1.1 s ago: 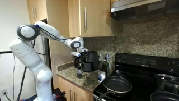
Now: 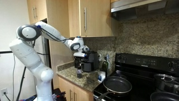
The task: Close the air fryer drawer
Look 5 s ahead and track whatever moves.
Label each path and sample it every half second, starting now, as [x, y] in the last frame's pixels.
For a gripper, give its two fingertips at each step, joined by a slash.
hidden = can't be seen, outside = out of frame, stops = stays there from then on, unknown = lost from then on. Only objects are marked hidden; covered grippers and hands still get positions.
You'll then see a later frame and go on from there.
robot gripper: [81, 66]/[79, 65] [79, 66]/[77, 65] [79, 67]/[77, 66] [79, 68]/[77, 67] [79, 69]/[78, 68] [80, 68]/[79, 67] [81, 66]/[80, 66] [80, 62]/[79, 61] [83, 63]/[81, 63] [83, 65]/[82, 65] [84, 66]/[83, 66]

